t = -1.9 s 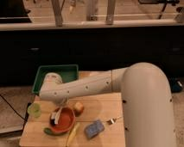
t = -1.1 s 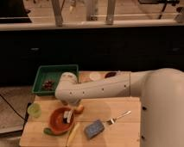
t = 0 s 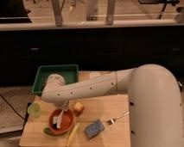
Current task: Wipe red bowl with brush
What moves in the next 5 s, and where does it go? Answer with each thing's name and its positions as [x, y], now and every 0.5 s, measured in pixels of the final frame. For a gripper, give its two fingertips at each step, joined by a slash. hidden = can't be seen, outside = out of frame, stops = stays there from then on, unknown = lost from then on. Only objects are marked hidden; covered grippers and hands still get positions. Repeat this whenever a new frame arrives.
white dish brush with black bristles: [60, 118] [71, 116] [63, 114] [57, 114] [61, 119] [70, 118] [66, 112] [62, 114] [64, 117] [70, 114] [69, 111]
robot's right gripper: [64, 112]/[63, 112] [76, 111]/[75, 110] [73, 105]/[72, 105] [61, 108]/[59, 108] [66, 113]/[65, 113] [77, 112]/[75, 111] [73, 105]/[72, 104] [63, 107]/[62, 107] [68, 112]/[67, 112] [76, 108]/[75, 107] [74, 105]/[73, 104]

